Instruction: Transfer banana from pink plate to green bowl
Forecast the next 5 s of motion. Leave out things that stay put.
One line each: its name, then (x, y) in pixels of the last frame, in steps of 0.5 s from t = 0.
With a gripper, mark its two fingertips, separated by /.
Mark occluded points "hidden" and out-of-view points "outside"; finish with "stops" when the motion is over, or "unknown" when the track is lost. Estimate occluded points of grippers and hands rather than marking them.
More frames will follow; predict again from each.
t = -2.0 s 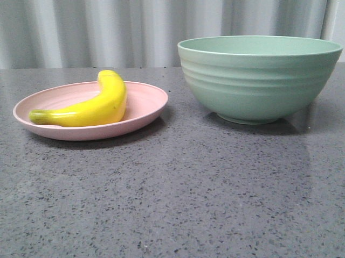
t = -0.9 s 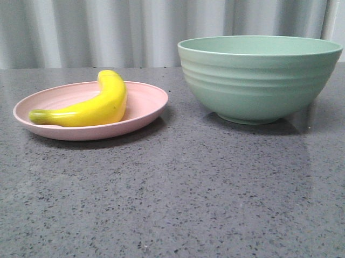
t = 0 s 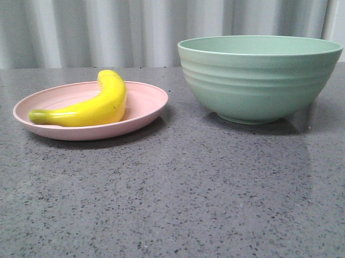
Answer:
yellow banana: (93, 106) (93, 106) (93, 106) (93, 106) (93, 106) (93, 106) (93, 106) (93, 106) (92, 105) (90, 104) (93, 61)
left black gripper: outside outside outside outside outside outside outside (75, 106)/(114, 104) (76, 110)/(110, 114) (77, 109)/(108, 117) (81, 62)/(110, 71)

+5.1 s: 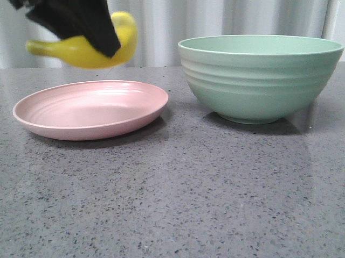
yellow banana: (94, 47) (137, 9) (166, 1) (177, 9) (189, 17) (221, 16) (248, 31) (255, 61) (256, 64) stops
left black gripper: (82, 47)/(112, 56) (133, 8)/(157, 17) outside outside (152, 12)/(186, 0) (149, 8)/(182, 0) outside outside outside outside outside

